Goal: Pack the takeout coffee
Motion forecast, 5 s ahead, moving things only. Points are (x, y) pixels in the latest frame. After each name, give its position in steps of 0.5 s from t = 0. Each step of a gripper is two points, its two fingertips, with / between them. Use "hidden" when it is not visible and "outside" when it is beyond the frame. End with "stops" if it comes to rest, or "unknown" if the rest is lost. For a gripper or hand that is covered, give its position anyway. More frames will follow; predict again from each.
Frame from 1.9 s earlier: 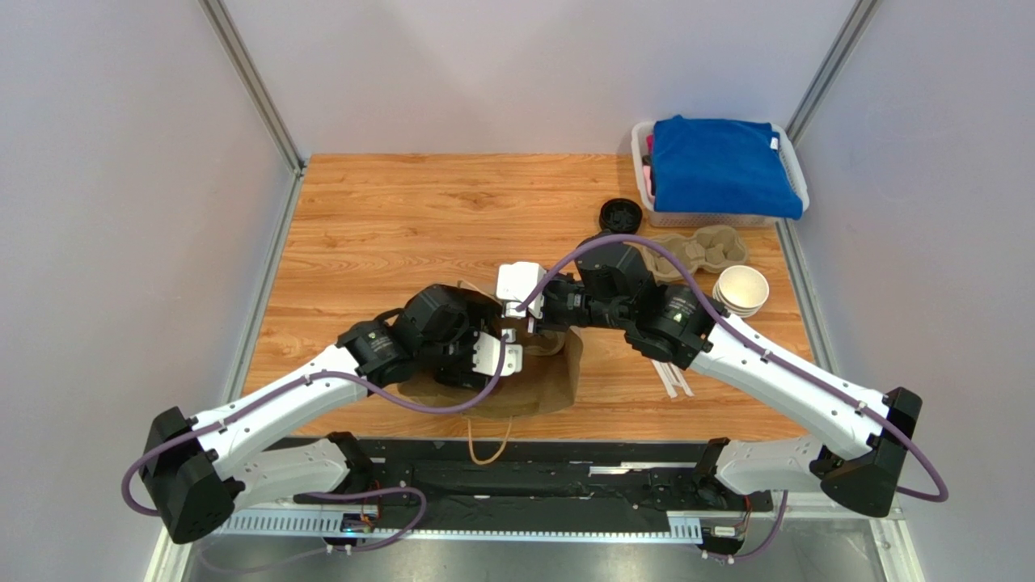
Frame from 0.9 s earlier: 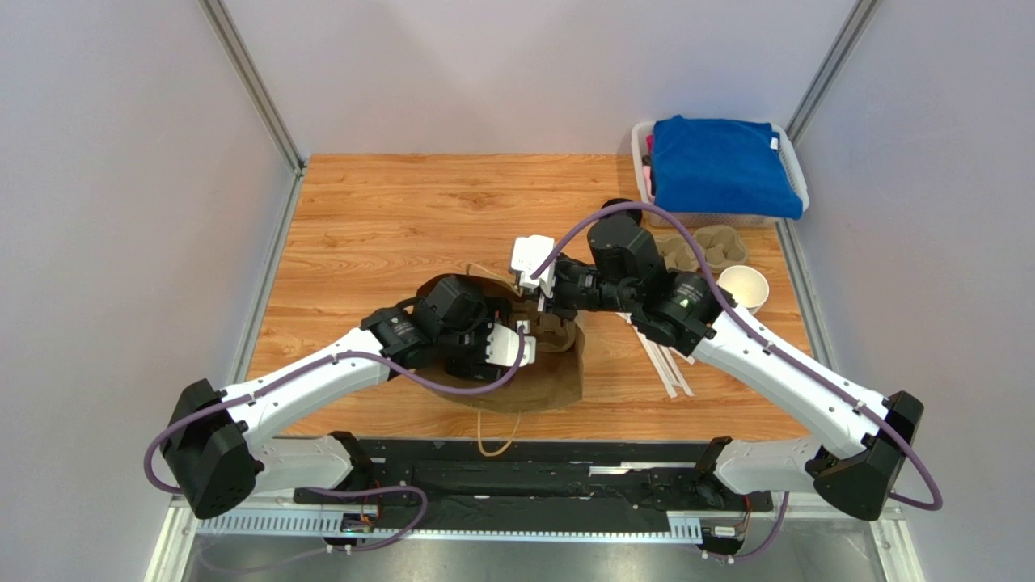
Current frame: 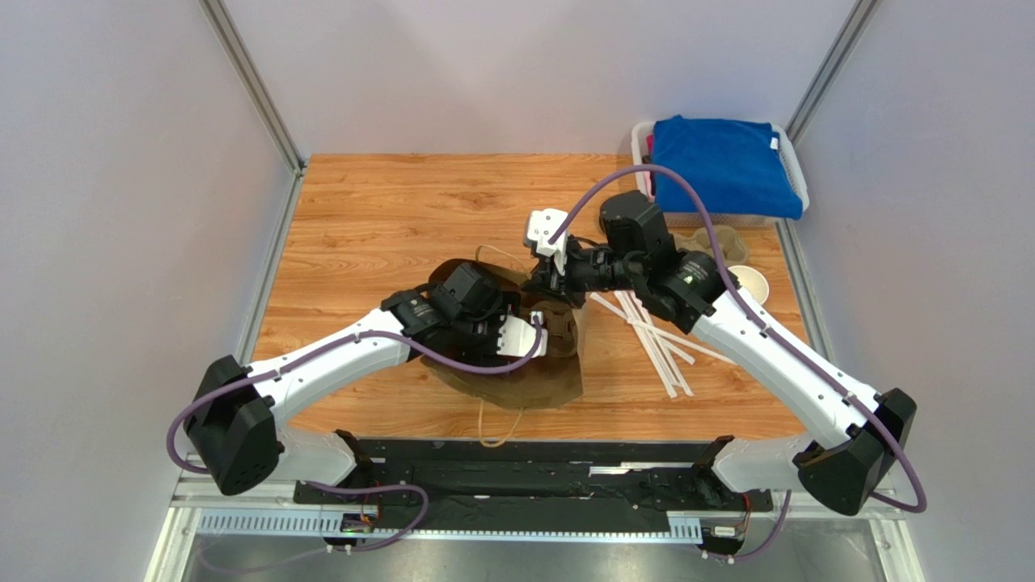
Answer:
brown paper bag: (503, 336) (514, 294) (516, 268) (517, 257) (517, 258) (519, 278) (527, 323) (534, 329) (525, 295) (519, 284) (516, 283)
brown pulp cup carrier: (522, 331) (530, 315) (530, 301) hidden hidden hidden hidden hidden hidden hidden hidden
robot's left gripper: (494, 313)/(489, 355) (500, 299)/(496, 339) (505, 284)/(502, 322) (508, 276)/(505, 312) (508, 275)/(505, 310) (504, 288)/(502, 326) (505, 306)/(507, 346) (503, 311)/(507, 351) (498, 311)/(503, 349) (497, 307)/(502, 343) (496, 303)/(501, 342)
robot's right gripper: (520, 287)/(520, 287) (528, 252)/(528, 252) (533, 224)/(533, 224) (536, 210)/(536, 210) (536, 208)/(536, 208) (535, 240)/(535, 240) (539, 279)/(539, 279) (540, 284)/(540, 284) (538, 243)/(538, 243) (536, 234)/(536, 234) (535, 234)/(535, 234)

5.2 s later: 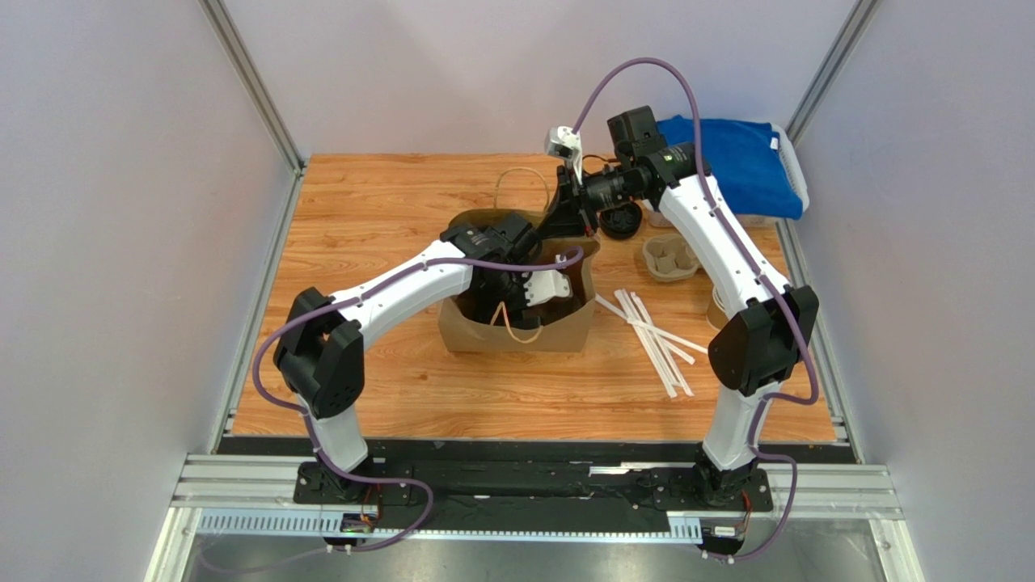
brown paper bag: (516, 283) (516, 285) (515, 289) (512, 298) (512, 299) (516, 300) (517, 317) (518, 343) (527, 366) (518, 324) (516, 275)
coffee cup with black lid: hidden hidden hidden hidden hidden (491, 328) (490, 342) (490, 348) (493, 354) (493, 317) (486, 279)
brown pulp cup carrier: hidden (526, 312) (526, 314) hidden (523, 328) (524, 326) (519, 338) (521, 338) (522, 341) (519, 302) (510, 269)
robot's left gripper: (494, 299)/(500, 339) (492, 290)/(499, 332) (491, 281)/(498, 326) (495, 279)/(502, 325) (489, 272)/(504, 316) (475, 229)/(505, 271) (422, 183)/(470, 208) (392, 222)/(441, 236) (396, 241)/(442, 256) (395, 243)/(441, 257) (381, 241)/(427, 251)
robot's right gripper: (535, 236)/(535, 236) (532, 240)/(532, 240) (530, 240)/(530, 240) (530, 244)/(530, 244) (531, 244)/(531, 244) (533, 253)/(533, 253) (533, 283)/(533, 283) (534, 303)/(534, 303) (541, 328)/(541, 328) (529, 286)/(529, 286) (523, 226)/(523, 226)

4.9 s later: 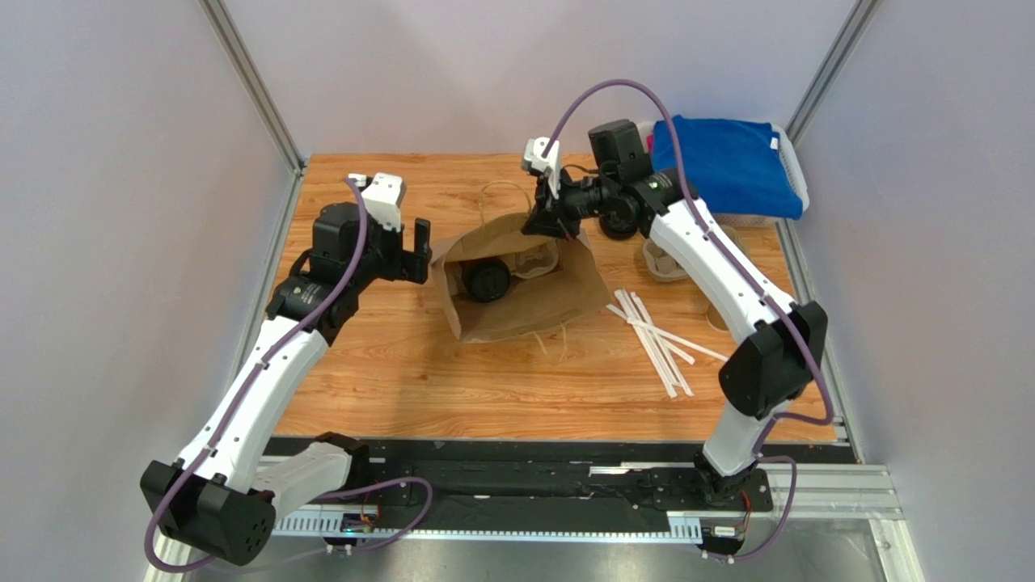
brown paper bag: (519, 280) (502, 252) (498, 241) (505, 237) stops
white wrapped straw: (682, 339) (682, 339) (682, 339) (682, 339) (682, 339) (682, 339) (682, 339) (682, 339) (682, 339) (686, 339) (686, 199)
robot's left gripper: (382, 241)/(429, 252) (365, 242)/(411, 247) (362, 241)/(408, 245) (350, 241)/(396, 243) (349, 241)/(394, 242) (354, 237)/(398, 237) (360, 235)/(402, 233) (362, 236)/(404, 235) (364, 243)/(405, 242) (359, 244)/(401, 242) (356, 234)/(398, 235)
robot's right gripper: (524, 229)/(524, 229) (519, 202)/(519, 202) (520, 211)/(520, 211) (530, 201)/(540, 197) (531, 183)/(553, 172) (585, 164)/(614, 146) (647, 307)/(653, 298) (677, 347)/(679, 341) (673, 339)/(675, 333) (674, 335)/(674, 335) (678, 188)/(678, 188)

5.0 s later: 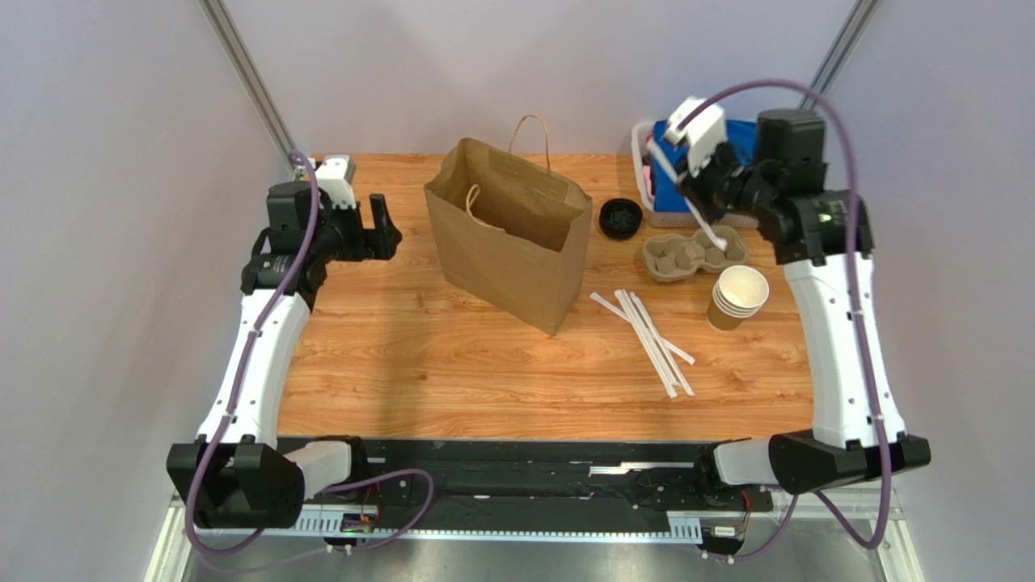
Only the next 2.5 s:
white wrapped straw: (686, 194) (600, 83) (517, 170) (505, 225) hidden hidden
robot's left gripper: (356, 234)/(398, 235) (350, 220)/(394, 222) (347, 230)/(391, 232) (352, 237)/(395, 239) (359, 249)/(401, 252) (365, 252)/(402, 256)
robot's right gripper: (678, 188)/(678, 188) (570, 77)/(570, 77) (512, 159)/(512, 159) (506, 206)/(520, 189) (510, 185)/(543, 151) (642, 207)/(687, 196)

